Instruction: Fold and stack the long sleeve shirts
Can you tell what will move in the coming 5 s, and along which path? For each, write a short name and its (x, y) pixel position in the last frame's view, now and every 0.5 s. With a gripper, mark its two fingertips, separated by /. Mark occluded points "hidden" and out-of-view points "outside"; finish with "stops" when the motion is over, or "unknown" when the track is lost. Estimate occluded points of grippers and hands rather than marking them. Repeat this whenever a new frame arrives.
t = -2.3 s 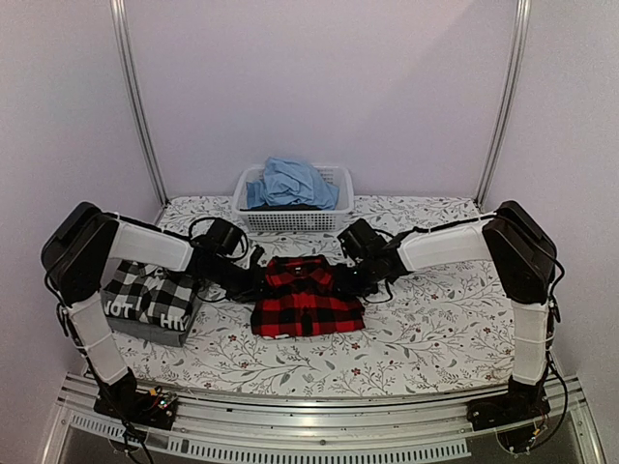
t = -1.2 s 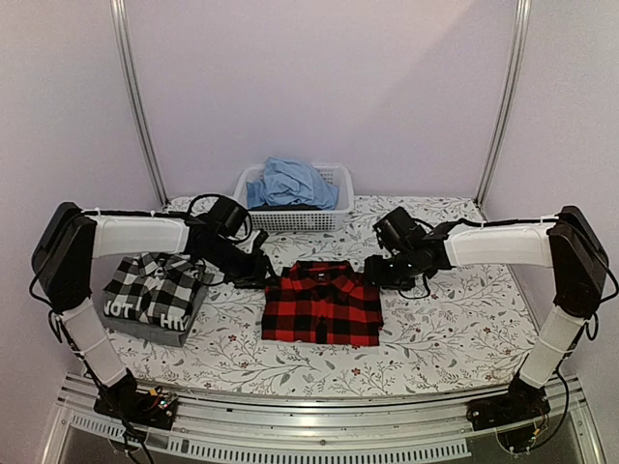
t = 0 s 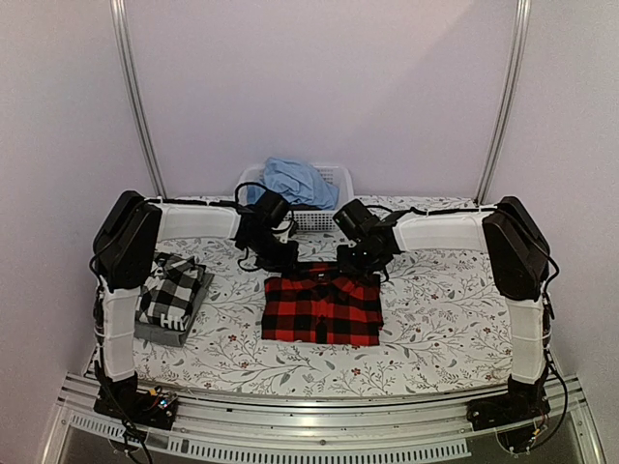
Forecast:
red and black plaid shirt: (322, 304) (324, 300) (327, 299) (327, 301) (333, 300) (358, 296) (384, 291) (403, 287) stops
robot's left gripper: (293, 271)/(298, 271) (302, 259)/(302, 259) (310, 256)/(310, 256) (311, 263)/(311, 263) (309, 258)/(318, 259) (265, 218)/(286, 216) (209, 278)/(231, 277) (203, 295)/(223, 295) (202, 289)/(221, 291) (205, 282)/(219, 284) (208, 282)/(208, 282)
robot's right gripper: (346, 267)/(355, 267) (357, 262)/(357, 262) (361, 254)/(367, 254) (340, 256)/(360, 254) (323, 300)/(346, 298) (337, 297)/(362, 296) (387, 286)/(413, 287) (395, 271)/(425, 272) (387, 258)/(417, 259) stops

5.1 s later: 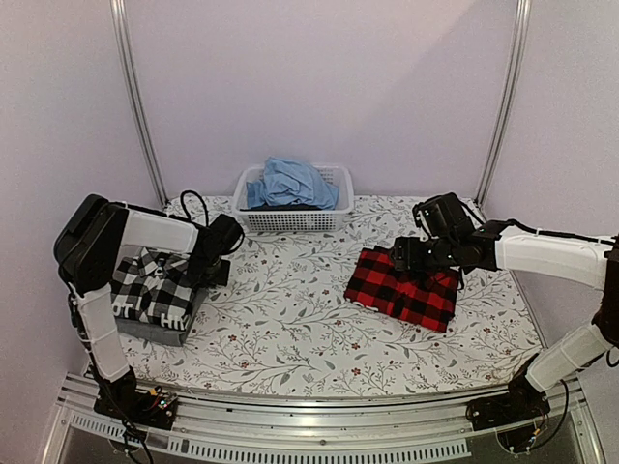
red and black plaid shirt: (403, 287) (403, 287) (403, 287) (403, 287) (403, 287) (403, 287) (391, 292) (369, 300) stops
black and white plaid shirt with lettering: (154, 291) (181, 286) (208, 282) (234, 278) stops
grey shirt: (155, 305) (181, 301) (208, 297) (234, 292) stops
robot's left gripper: (208, 282)/(208, 282) (256, 271)/(256, 271) (291, 261)/(298, 259) (327, 257)/(341, 256) (347, 281)/(360, 282) (351, 282)/(365, 282) (352, 292)/(355, 291) (309, 311)/(320, 311) (313, 298)/(325, 297) stops
robot's right gripper: (391, 256)/(421, 258) (391, 257)/(421, 259) (394, 261)/(424, 265) (439, 273)/(464, 285) (451, 282)/(469, 295) (444, 287)/(458, 298) (431, 282)/(443, 291) (407, 288)/(424, 297) (406, 292)/(424, 299) (401, 291)/(420, 297) (406, 293)/(428, 298)

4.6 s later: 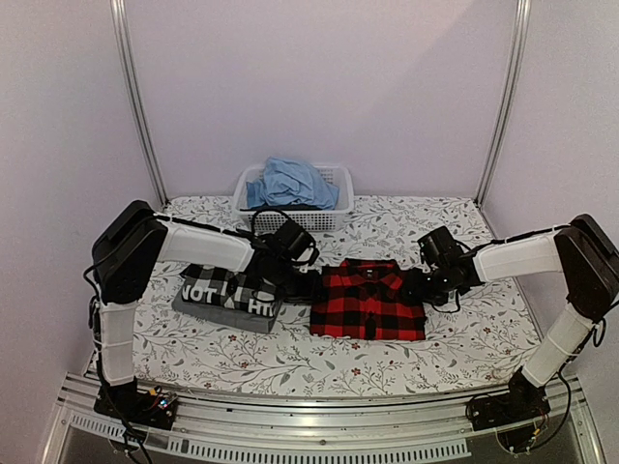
red and black plaid shirt: (368, 301) (368, 301) (368, 301) (366, 298) (351, 283) (308, 263) (245, 260) (231, 264) stops
robot's left gripper: (310, 300)/(324, 300) (315, 301)/(329, 300) (328, 303)/(330, 303) (327, 301)/(328, 301) (323, 279)/(323, 279) (261, 240)/(261, 240) (204, 241)/(204, 241) (198, 261)/(199, 261) (192, 263)/(202, 261) (191, 235)/(205, 233) (224, 256)/(235, 253)
robot's right gripper: (402, 291)/(421, 297) (405, 293)/(426, 299) (399, 296)/(407, 298) (399, 296)/(400, 296) (385, 277)/(386, 277) (321, 242)/(322, 243) (259, 245)/(260, 245) (254, 257)/(255, 258) (274, 262)/(285, 268) (257, 232)/(264, 235) (269, 260)/(277, 263)

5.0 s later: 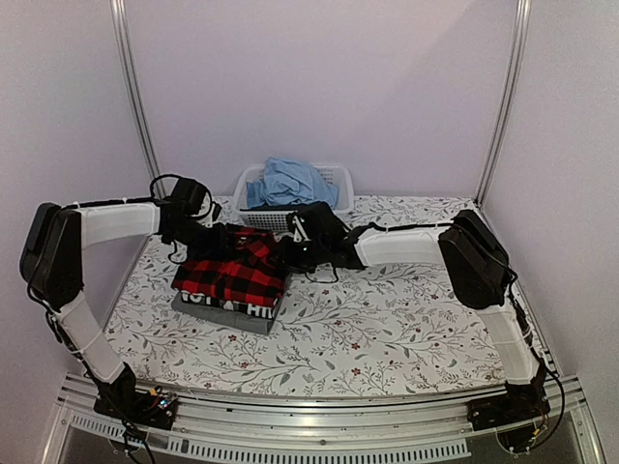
red and black plaid shirt: (232, 266) (232, 266) (232, 266) (232, 266) (224, 267) (185, 269) (158, 272) stops
black and white plaid shirt with lettering: (235, 277) (235, 277) (235, 277) (235, 277) (227, 279) (188, 281) (159, 284) stops
grey shirt: (235, 292) (235, 292) (235, 292) (235, 292) (227, 292) (190, 293) (160, 296) stops
robot's left gripper: (224, 254)/(235, 251) (234, 248)/(247, 246) (291, 260)/(314, 260) (305, 281)/(330, 282) (289, 278)/(314, 278) (240, 275)/(263, 273) (211, 277)/(233, 273) (219, 262)/(241, 258) (242, 227)/(265, 225) (231, 204)/(257, 203) (228, 201)/(255, 200)
robot's right gripper: (268, 260)/(276, 263) (278, 238)/(302, 244) (338, 226)/(373, 234) (369, 229)/(405, 239) (377, 233)/(412, 244) (375, 236)/(411, 247) (375, 241)/(411, 251) (377, 243)/(412, 251) (382, 233)/(417, 241) (390, 208)/(426, 217) (407, 194)/(442, 206)

